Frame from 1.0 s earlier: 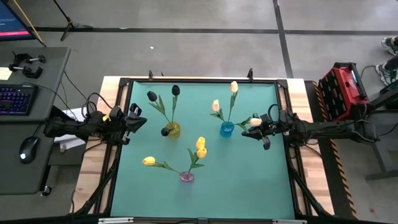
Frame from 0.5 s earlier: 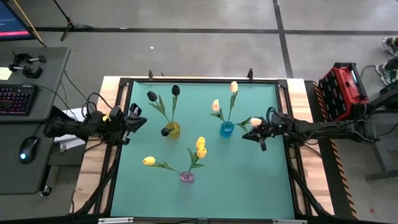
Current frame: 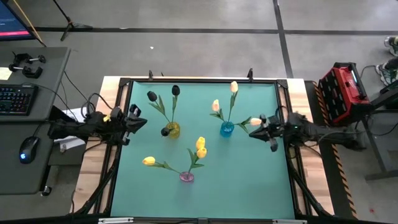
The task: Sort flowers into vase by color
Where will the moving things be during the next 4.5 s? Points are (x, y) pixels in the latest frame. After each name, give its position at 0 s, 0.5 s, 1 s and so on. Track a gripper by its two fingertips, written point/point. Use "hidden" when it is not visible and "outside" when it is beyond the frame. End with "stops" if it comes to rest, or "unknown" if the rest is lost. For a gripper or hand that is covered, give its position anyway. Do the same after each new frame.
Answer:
robot's left gripper: (146, 121)/(146, 121) (156, 133)/(156, 133) stops

